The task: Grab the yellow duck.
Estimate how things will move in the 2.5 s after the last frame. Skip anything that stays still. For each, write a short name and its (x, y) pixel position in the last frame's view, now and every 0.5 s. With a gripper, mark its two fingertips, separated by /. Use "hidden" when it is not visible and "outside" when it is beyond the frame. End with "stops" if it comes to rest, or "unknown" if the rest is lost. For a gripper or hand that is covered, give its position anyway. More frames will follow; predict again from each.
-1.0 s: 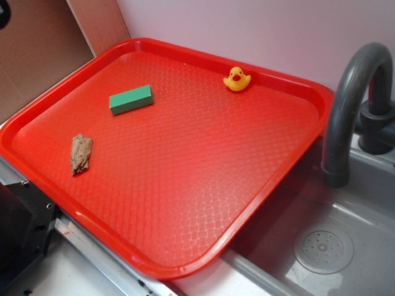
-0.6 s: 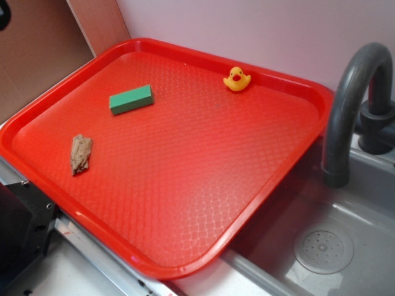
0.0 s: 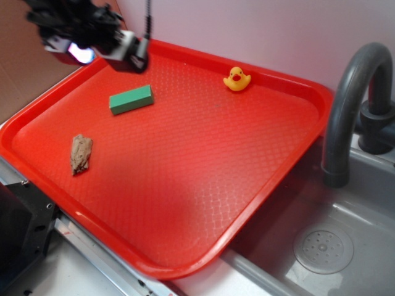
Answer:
yellow rubber duck: (237, 80) (237, 80) (237, 80) (237, 79) (243, 80) (215, 80)
robot's right gripper: (81, 52)/(123, 55) (168, 66)/(204, 77) (206, 67)/(241, 79) (223, 68)/(258, 80) (234, 73)/(265, 83) (217, 75)/(243, 83)

